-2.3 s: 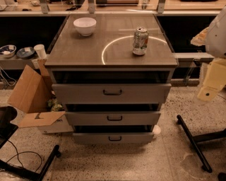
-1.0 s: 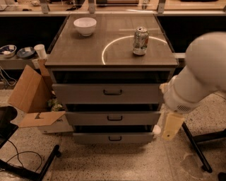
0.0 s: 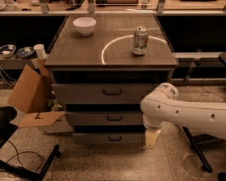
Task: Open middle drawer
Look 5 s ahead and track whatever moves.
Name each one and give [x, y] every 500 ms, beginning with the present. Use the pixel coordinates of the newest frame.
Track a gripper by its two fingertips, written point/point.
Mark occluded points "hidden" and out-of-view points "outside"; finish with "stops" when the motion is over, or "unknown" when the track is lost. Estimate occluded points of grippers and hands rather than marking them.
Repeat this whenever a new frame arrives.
gray drawer with black handle: [113, 115] [113, 115] [113, 115] [113, 115] [113, 115] [113, 115] [113, 115] [113, 117] [113, 118] [113, 120] [113, 121]
robot gripper: [150, 147]/[148, 104] [150, 148]/[148, 106] [146, 148]/[145, 108] [141, 145]/[140, 109] [137, 142]/[137, 108] [134, 136]/[136, 108] [133, 130]/[134, 112] [134, 124]/[134, 117] [134, 123]/[135, 119] [135, 125]/[135, 121] [135, 128]/[136, 123]

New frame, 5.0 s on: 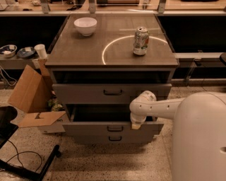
gray drawer with black handle: [113, 121] [113, 122] [113, 123] [113, 124] [113, 124] [113, 124] [113, 124] [113, 124] [113, 124] [113, 127] [113, 131]
robot gripper: [135, 128]/[136, 123] [136, 130]/[136, 125] [136, 133]/[137, 128] [137, 133]/[137, 128] [137, 133]/[137, 128] [137, 134]/[137, 129] [137, 137]/[138, 126] [137, 145]/[138, 118] [138, 152]/[138, 122] [140, 152]/[140, 135] [142, 148]/[142, 142]

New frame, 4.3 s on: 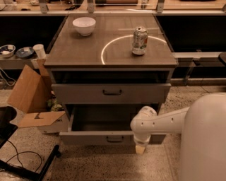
gray drawer with black handle: [113, 126] [113, 130] [113, 132] [113, 133] [113, 134] stops
robot gripper: [139, 153]/[139, 132] [141, 149]/[141, 139] [143, 150]/[143, 144] [144, 153]/[144, 147] [145, 156]/[145, 150] [145, 156]/[145, 150] [145, 157]/[145, 151] [145, 158]/[145, 152] [145, 163]/[145, 147] [143, 170]/[145, 139] [144, 172]/[145, 142]

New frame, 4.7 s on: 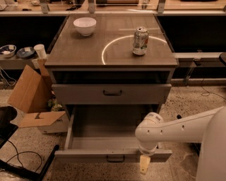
gray drawer with black handle: [113, 135] [113, 136] [113, 138] [113, 139] [113, 141] [113, 143] stops
robot gripper: [143, 173]/[144, 136] [144, 172]/[145, 145] [146, 170]/[146, 153] [147, 170]/[147, 160] [148, 170]/[148, 163] [149, 174]/[149, 167] [150, 175]/[149, 168] stops

